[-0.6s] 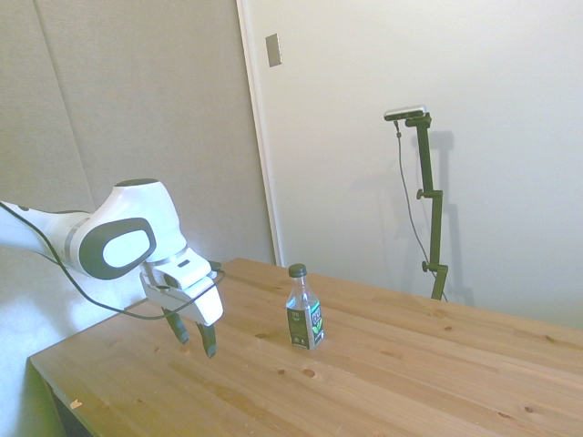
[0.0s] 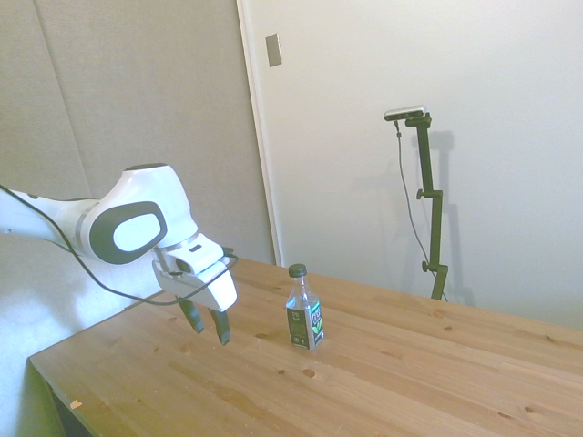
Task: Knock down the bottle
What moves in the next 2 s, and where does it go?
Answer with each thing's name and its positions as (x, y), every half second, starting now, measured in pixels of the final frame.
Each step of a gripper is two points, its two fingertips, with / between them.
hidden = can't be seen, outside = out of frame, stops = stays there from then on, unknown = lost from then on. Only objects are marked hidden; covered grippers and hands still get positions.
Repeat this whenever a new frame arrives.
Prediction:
clear plastic bottle with green label: (304, 311) (304, 311) (304, 311) (305, 310) (316, 302)
gripper: (228, 337)/(204, 326) (269, 306)/(253, 302) (286, 294)/(281, 293) (294, 279)/(294, 279) (307, 267)/(307, 267)

